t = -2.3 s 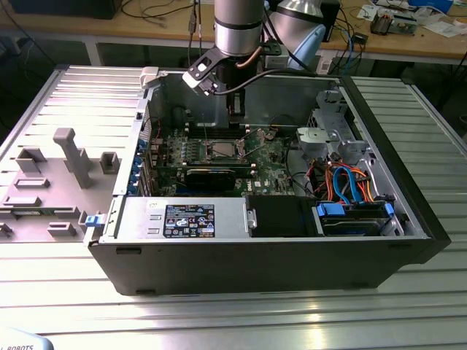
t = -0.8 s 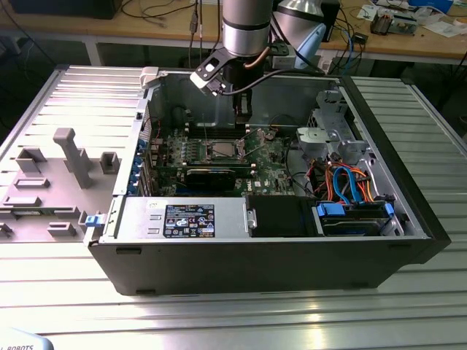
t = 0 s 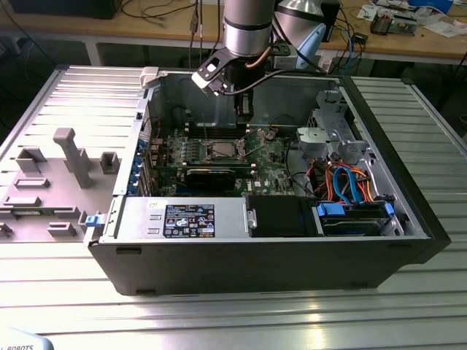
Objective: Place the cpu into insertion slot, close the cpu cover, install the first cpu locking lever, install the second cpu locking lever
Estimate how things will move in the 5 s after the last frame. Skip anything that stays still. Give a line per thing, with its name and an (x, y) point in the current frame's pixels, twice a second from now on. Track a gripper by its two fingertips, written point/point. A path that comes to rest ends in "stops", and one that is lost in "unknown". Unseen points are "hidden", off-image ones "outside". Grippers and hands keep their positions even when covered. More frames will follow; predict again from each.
gripper: (241, 129)/(241, 129) (241, 129)/(241, 129) (241, 129)/(241, 129) (242, 129)/(242, 129) (244, 129)/(244, 129) (246, 129)/(246, 129) (247, 129)/(247, 129) (247, 129)/(247, 129) (249, 129)/(249, 129) stops

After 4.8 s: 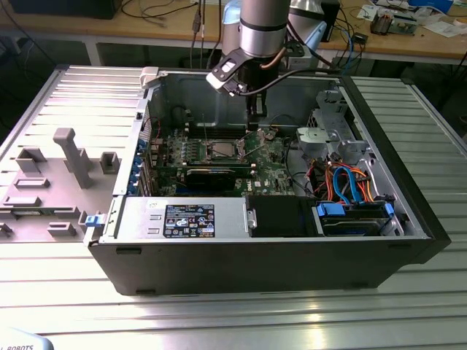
gripper: (252, 129)/(252, 129) (254, 129)/(254, 129) (255, 129)/(255, 129) (255, 129)/(255, 129) (256, 129)/(256, 129) (261, 130)/(261, 130) (271, 131)/(271, 131) (272, 134)/(272, 133) stops

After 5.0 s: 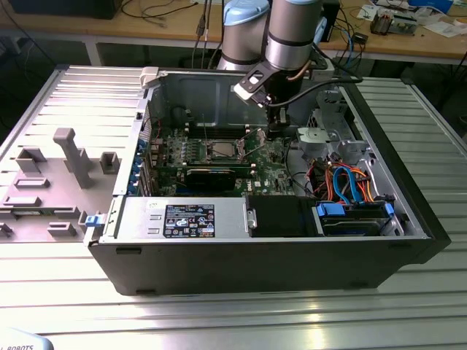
gripper: (271, 136)/(271, 136) (269, 136)/(269, 136) (264, 135)/(264, 135) (262, 134)/(262, 134) (261, 134)/(261, 134) stops

